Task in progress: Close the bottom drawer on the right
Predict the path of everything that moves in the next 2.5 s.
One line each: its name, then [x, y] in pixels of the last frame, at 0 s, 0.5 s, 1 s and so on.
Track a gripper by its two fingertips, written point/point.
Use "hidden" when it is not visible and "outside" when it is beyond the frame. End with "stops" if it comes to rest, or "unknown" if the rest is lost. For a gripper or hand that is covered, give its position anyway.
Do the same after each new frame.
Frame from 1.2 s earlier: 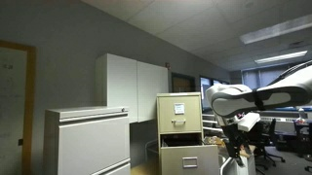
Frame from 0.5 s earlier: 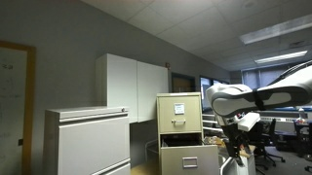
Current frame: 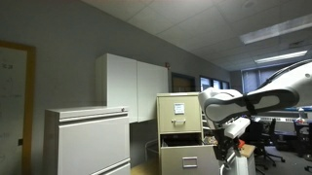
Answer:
gripper: [239, 156]/[228, 166] [211, 167]/outside [189, 171]/[188, 173] [175, 164]/[175, 164] [176, 156]/[176, 156] [181, 144]/[181, 144]

